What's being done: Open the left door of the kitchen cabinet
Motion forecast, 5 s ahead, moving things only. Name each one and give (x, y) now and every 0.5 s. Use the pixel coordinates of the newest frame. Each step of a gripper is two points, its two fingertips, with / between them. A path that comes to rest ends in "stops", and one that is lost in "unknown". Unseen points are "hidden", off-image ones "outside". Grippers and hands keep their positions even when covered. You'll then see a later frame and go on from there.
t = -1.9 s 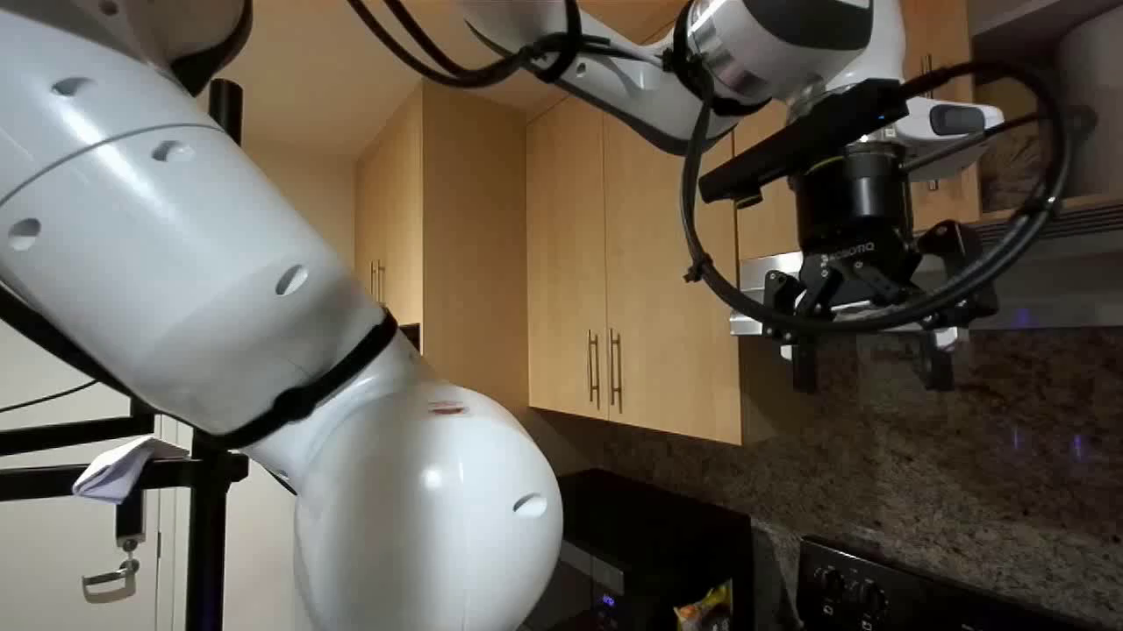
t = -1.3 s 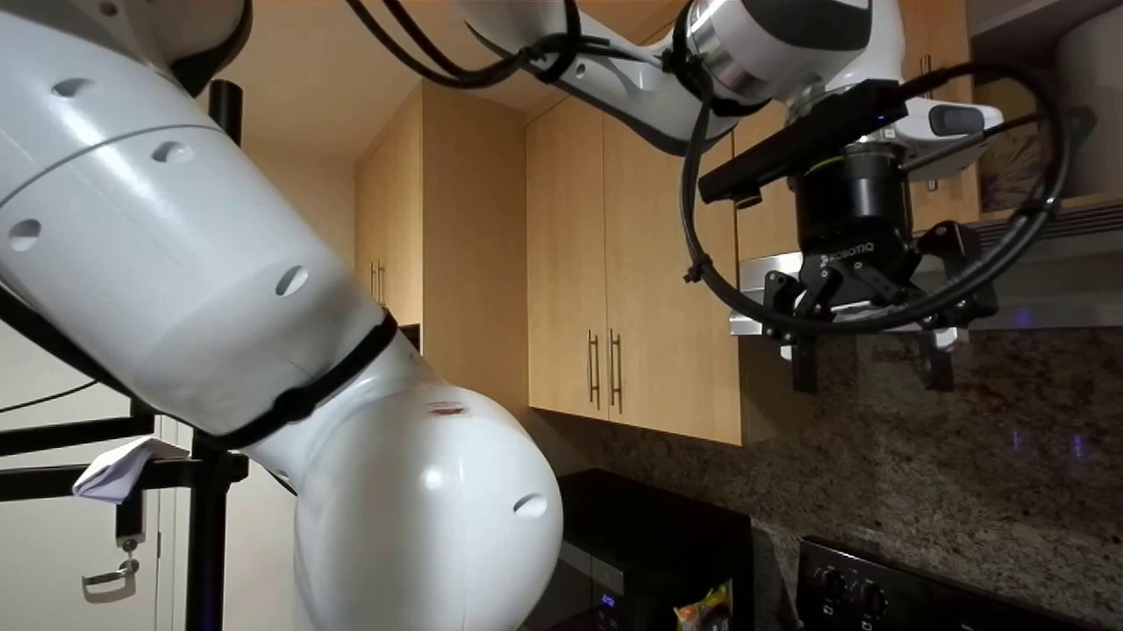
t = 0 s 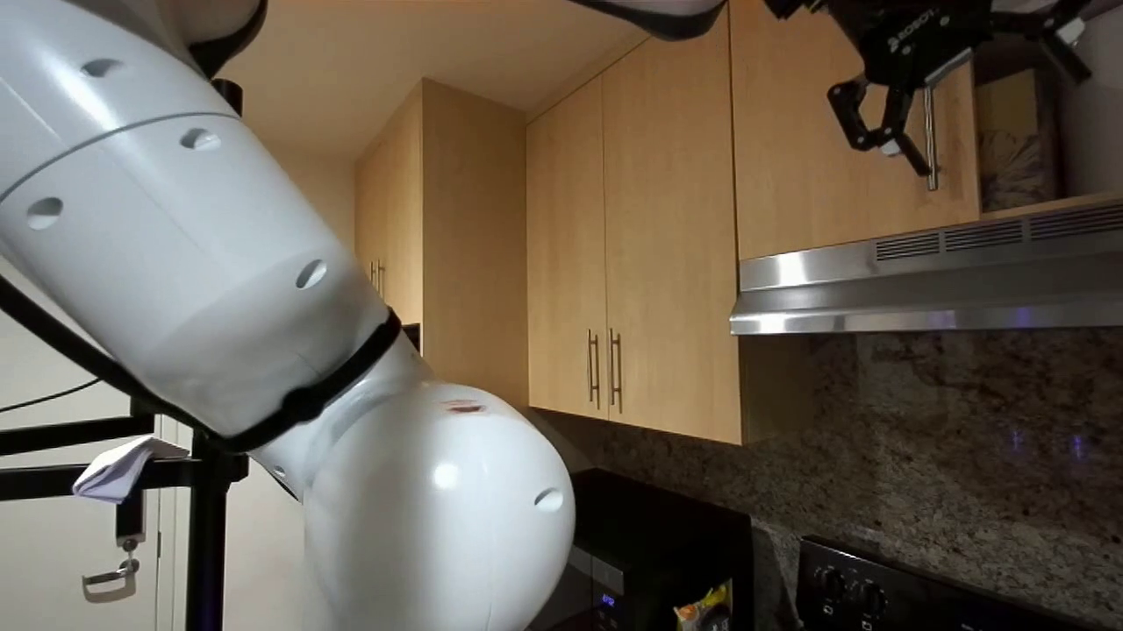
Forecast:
gripper: (1081, 84)/(936, 170) (1058, 52)/(935, 127) (1052, 56)/(932, 131) (965, 85)/(879, 144) (935, 49)/(859, 106) (935, 65)/(858, 111) (934, 71)/(857, 115) (935, 26)/(858, 74) (952, 41)/(866, 77) (951, 49)/(864, 83) (910, 77)/(830, 104)

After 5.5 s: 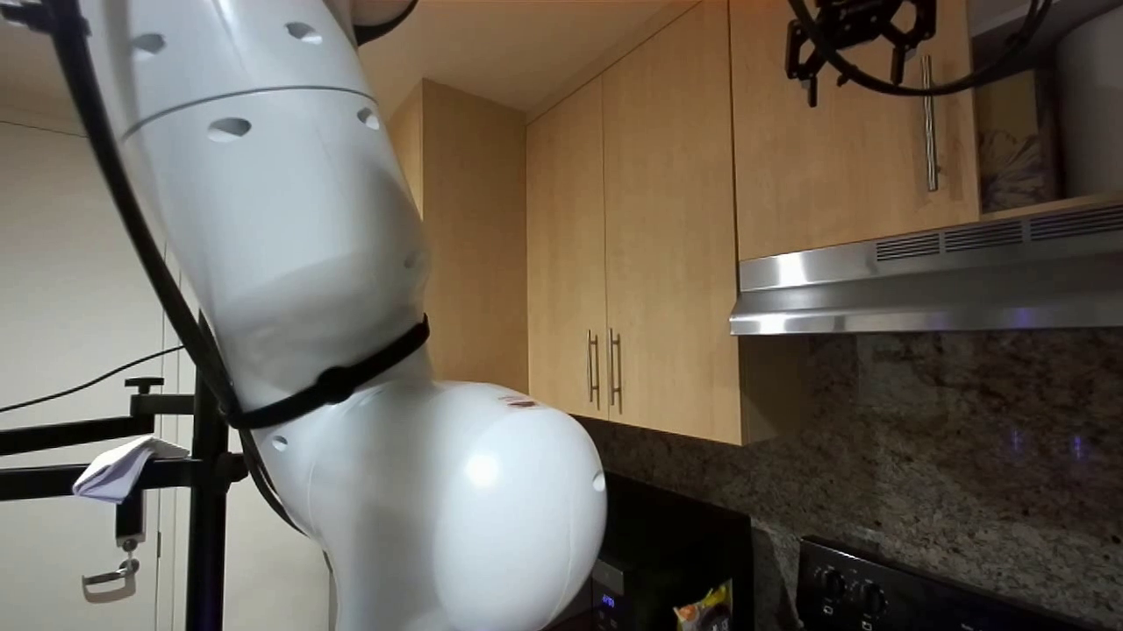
gripper: (893, 82)/(815, 103) (907, 87)/(825, 104) (903, 89)/(822, 106) (884, 82)/(811, 97) (911, 60)/(840, 74) (955, 49)/(881, 66) (949, 86)/(876, 96) (958, 105)/(881, 111) (961, 146)/(884, 148) (929, 136)/(858, 135) (926, 124)/(857, 122)

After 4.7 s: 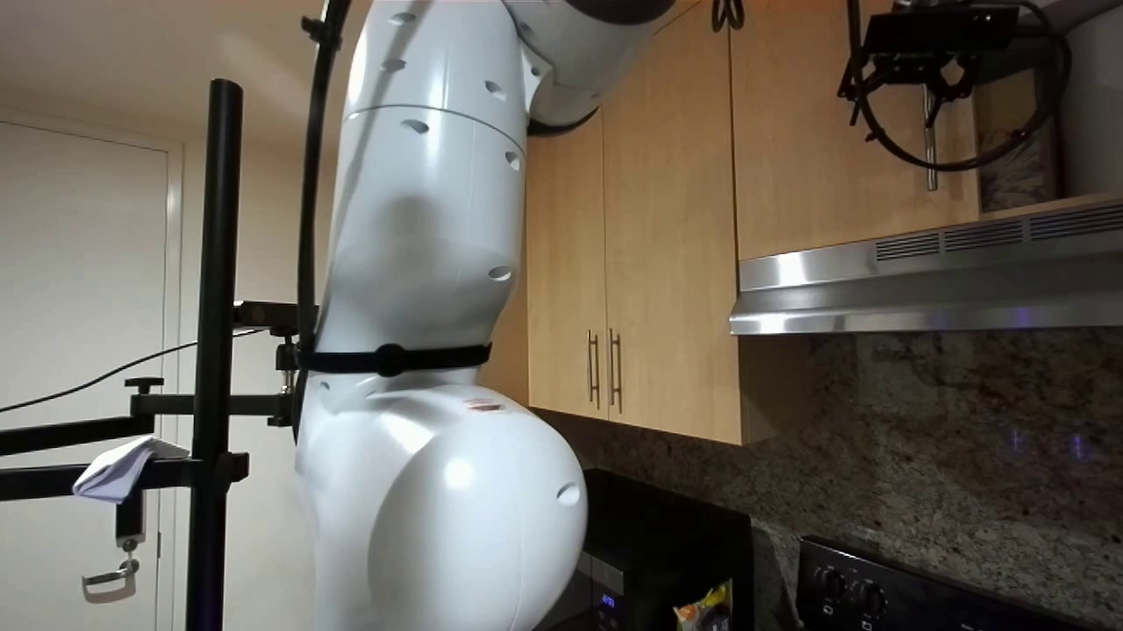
gripper: (926, 125)/(856, 123) (925, 119)/(857, 117) (924, 100)/(858, 97) (933, 103)/(867, 101) (931, 112)/(866, 107) (929, 113)/(867, 101) (928, 117)/(866, 108) (921, 117)/(862, 114) (917, 116)/(860, 114) stops

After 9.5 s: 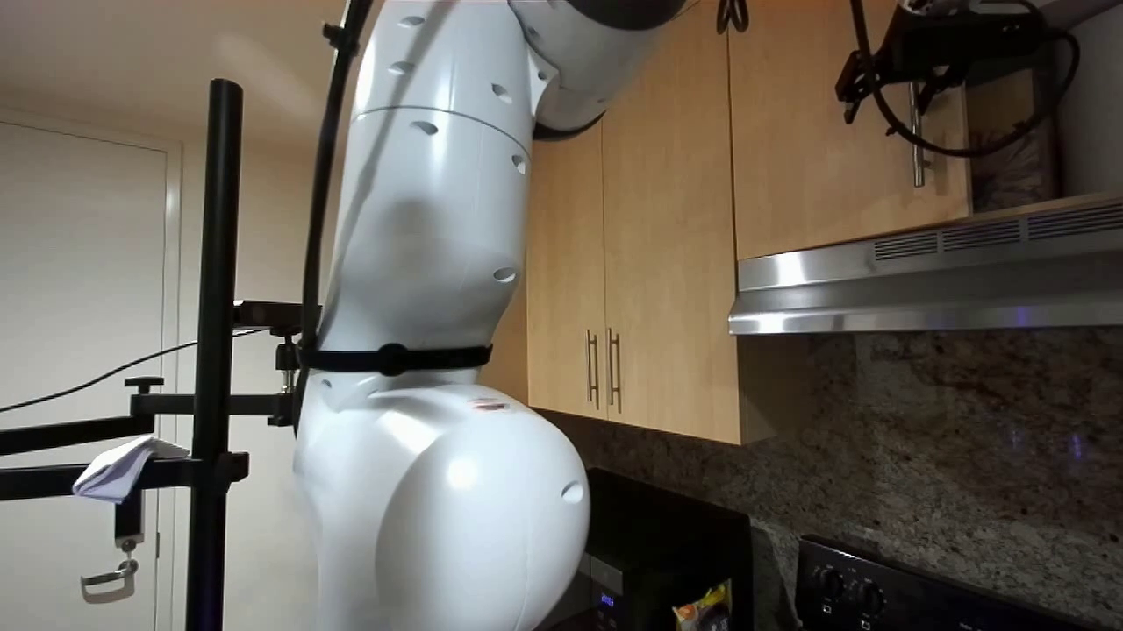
wooden cabinet door with metal handle: (848, 102) (840, 101) (833, 100) (828, 99) (823, 98) (823, 98) (824, 98) (820, 98) (813, 98) (802, 98) (791, 98)
gripper: (914, 114)/(850, 121) (898, 110)/(835, 118) (873, 105)/(812, 115) (861, 104)/(800, 117) (856, 104)/(794, 120) (855, 103)/(793, 118) (859, 94)/(795, 112) (851, 87)/(787, 107) (839, 88)/(775, 106) (815, 88)/(752, 107) (796, 89)/(735, 114)

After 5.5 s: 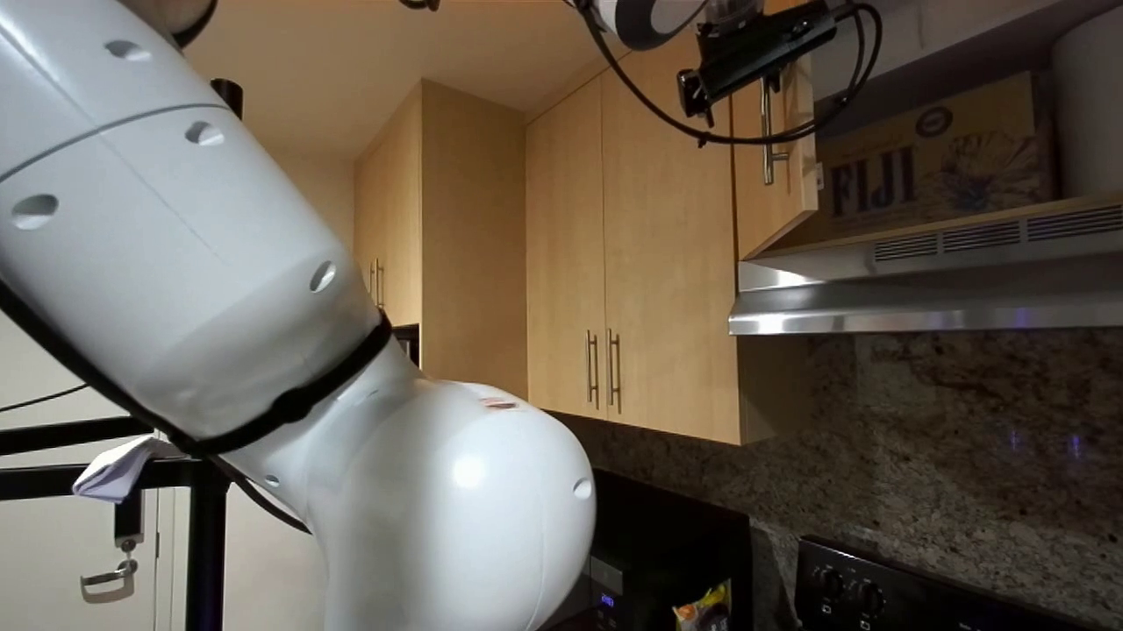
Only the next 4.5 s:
wooden cabinet door with metal handle: (774, 98) (764, 98) (750, 99) (730, 102) (709, 105) stops
gripper: (769, 91)/(710, 122) (754, 92)/(697, 124) (736, 94)/(681, 125) (695, 92)/(643, 123) (649, 22)/(600, 57) outside/(586, 15) outside outside outside outside/(829, 28)

